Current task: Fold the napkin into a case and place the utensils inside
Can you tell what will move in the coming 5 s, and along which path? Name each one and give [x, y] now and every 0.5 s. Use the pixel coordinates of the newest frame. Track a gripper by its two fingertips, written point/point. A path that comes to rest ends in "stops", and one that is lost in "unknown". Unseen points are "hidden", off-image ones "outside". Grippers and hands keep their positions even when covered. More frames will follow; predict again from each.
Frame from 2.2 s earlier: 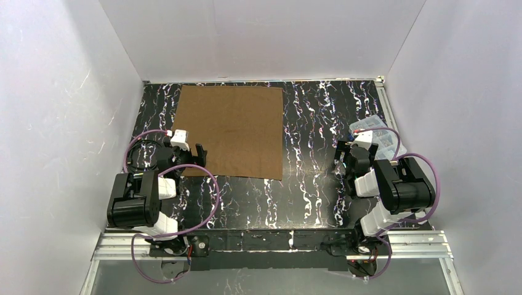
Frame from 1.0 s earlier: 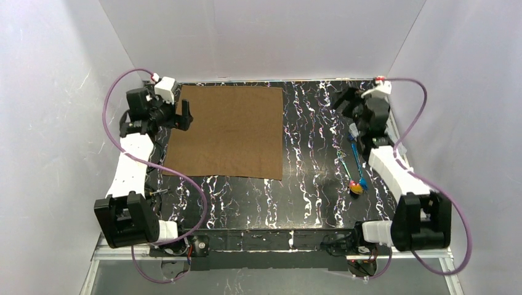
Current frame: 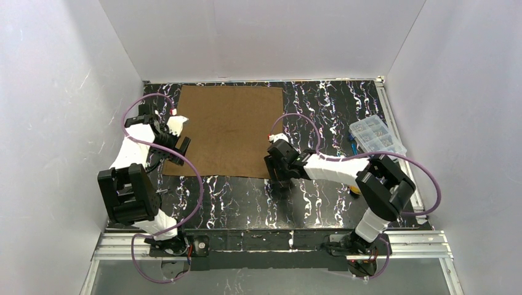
brown cloth napkin: [228, 132] [232, 134] [240, 139] [248, 144] [250, 145] [250, 146] [253, 147] [257, 149] [257, 148] [257, 149] [257, 153]
left gripper: [179, 165]/[165, 159] [184, 171]/[170, 164] [192, 179]/[182, 171] [193, 190]/[188, 179] [195, 195]/[192, 187] [193, 189]/[192, 186] [193, 190]/[191, 185] [195, 202]/[192, 193] [197, 201]/[195, 194] [199, 196]/[197, 193] [199, 191]/[197, 188]
right gripper: [272, 183]/[286, 180] [284, 180]/[289, 179] [301, 179]/[304, 179] [312, 183]/[315, 183] [313, 185]/[316, 185] [314, 184]/[317, 184] [316, 182]/[320, 182] [319, 183]/[322, 183] stops

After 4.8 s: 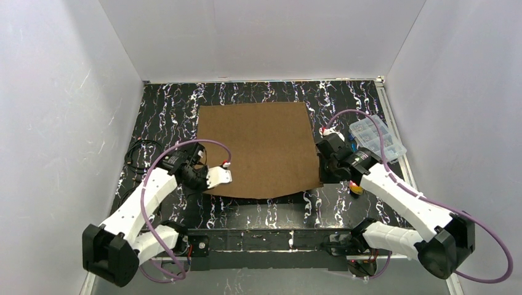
left gripper: [199, 192]/[197, 189] [198, 188]/[197, 185] [198, 163]/[197, 160] [201, 138]/[199, 136] [206, 135]/[204, 133] [205, 124]/[203, 122] [206, 125]/[205, 123] [208, 124]/[204, 121] [208, 122]/[202, 117] [201, 124]/[191, 118] [201, 131]/[189, 125]
right gripper: [321, 183]/[325, 183] [321, 179]/[325, 179] [316, 151]/[319, 151] [309, 131]/[312, 131] [306, 126]/[309, 126] [306, 118]/[309, 118] [303, 117]/[307, 117] [302, 115]/[307, 115] [300, 112]/[311, 112] [302, 113]/[315, 114] [301, 115]/[314, 116]

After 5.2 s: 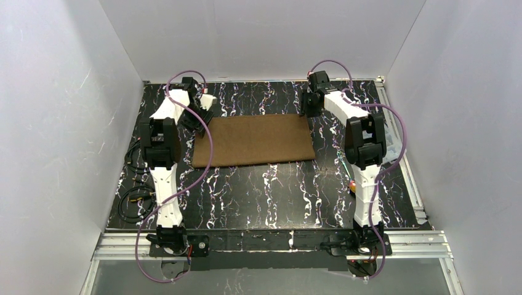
left gripper: [201, 134]/[188, 128] [200, 134]/[194, 131] [200, 134]/[196, 133] [199, 132]/[192, 130] [197, 129]/[186, 127] [196, 127]/[183, 125] [197, 128]/[184, 126] [197, 126]/[186, 125] [198, 121]/[190, 121] [199, 117]/[194, 117] [199, 119]/[195, 118]

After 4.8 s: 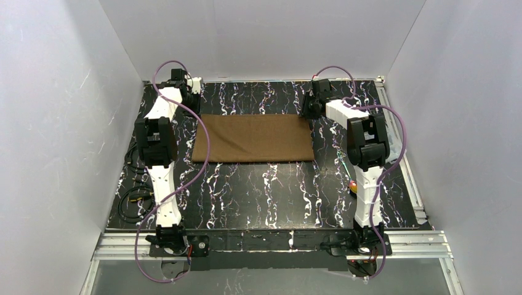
left gripper: [200, 117]/[196, 117] [199, 119]/[195, 118] [199, 120]/[196, 119] [199, 120]/[196, 119] [199, 120]/[196, 119] [199, 120]/[196, 119] [199, 118]/[196, 117] [202, 116]/[198, 115] [204, 117]/[201, 116] [206, 117]/[202, 117] [211, 115]/[205, 114]

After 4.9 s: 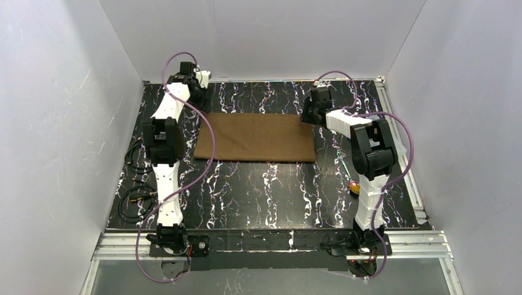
left gripper: [208, 112]/[201, 111] [236, 136]/[232, 134] [234, 135]/[231, 134] [234, 135]/[231, 134] [241, 136]/[237, 135] [249, 156]/[246, 155] [239, 161]/[235, 160] [222, 161]/[219, 160] [203, 162]/[200, 161] [193, 150]/[190, 149] [207, 156]/[204, 155]
right gripper: [302, 121]/[307, 123] [287, 121]/[291, 123] [253, 132]/[256, 133] [254, 155]/[257, 157] stops

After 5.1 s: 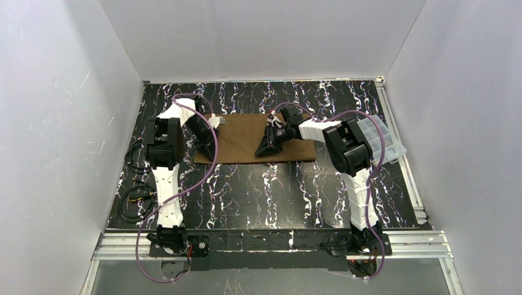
left gripper: [213, 160]/[210, 159] [212, 161]/[209, 160] [212, 161]/[209, 160] [212, 161]/[209, 160] [212, 161]/[209, 160] [212, 161]/[209, 160] [212, 161]/[209, 160] [215, 160]/[212, 159] [223, 159]/[220, 158] [220, 147]/[213, 145] [210, 152]/[204, 149]
right gripper: [255, 155]/[259, 156] [257, 162]/[260, 164] [270, 165]/[273, 166] [291, 164]/[295, 165] [309, 163]/[314, 165] [315, 162]/[322, 166] [310, 161]/[317, 166] [314, 157]/[318, 160] [325, 146]/[328, 148] [318, 143]/[321, 145] [298, 134]/[301, 135]

